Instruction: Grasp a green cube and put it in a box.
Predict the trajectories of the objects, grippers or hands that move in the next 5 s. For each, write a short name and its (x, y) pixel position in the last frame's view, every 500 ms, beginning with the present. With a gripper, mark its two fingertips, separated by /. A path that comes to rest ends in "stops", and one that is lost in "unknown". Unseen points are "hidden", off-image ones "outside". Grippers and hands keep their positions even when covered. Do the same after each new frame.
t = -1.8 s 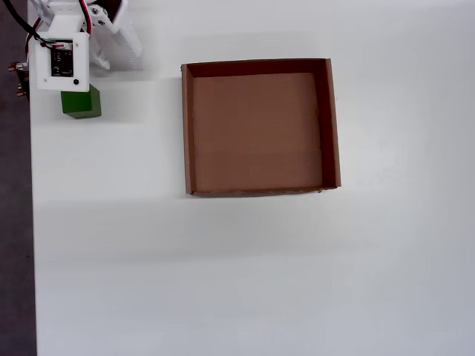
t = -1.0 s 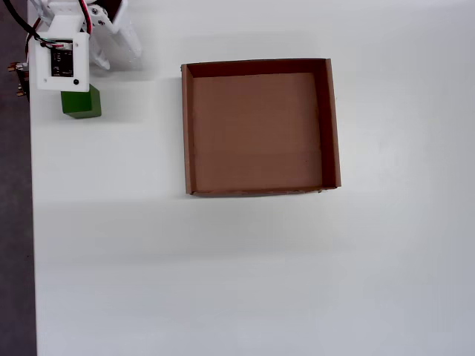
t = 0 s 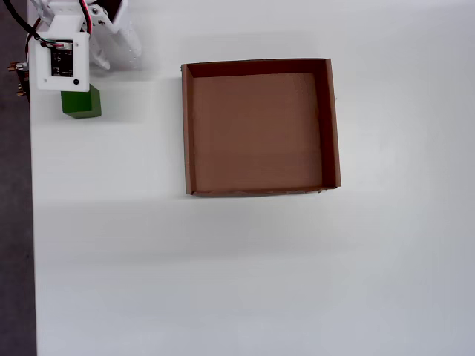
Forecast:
white gripper: (140, 67)/(108, 68) (148, 65)/(112, 68) (145, 54)/(93, 67) (134, 56)/(74, 77) (112, 68)/(54, 90) (99, 83)/(44, 102) (103, 93)/(51, 108) (106, 96)/(59, 108) (106, 99)/(65, 107) (104, 95)/(68, 104) (102, 95)/(66, 104)

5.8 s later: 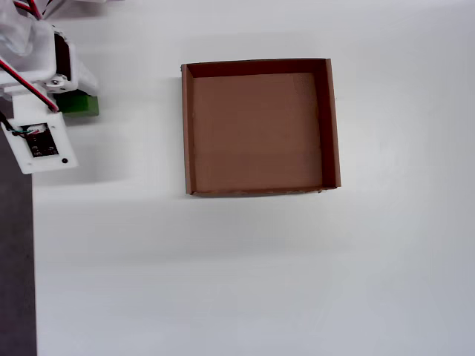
green cube: (78, 99) (99, 119) (155, 123) (207, 121) (258, 119) (248, 121) stops
white gripper: (99, 94)/(62, 103) (119, 112)/(81, 122) (174, 113)/(139, 127) (225, 113)/(190, 125) (275, 114)/(242, 123) (263, 117)/(232, 125) (266, 119)/(232, 127) (287, 116)/(229, 128) (258, 123)/(196, 133) (192, 118)/(144, 122) (145, 88)/(112, 90)

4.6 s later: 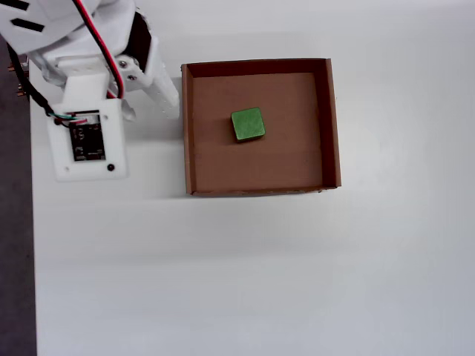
white gripper: (177, 116)/(133, 119) (140, 86)/(108, 88) (118, 78)/(92, 76) (113, 75)/(87, 71) (116, 73)/(86, 70) stops

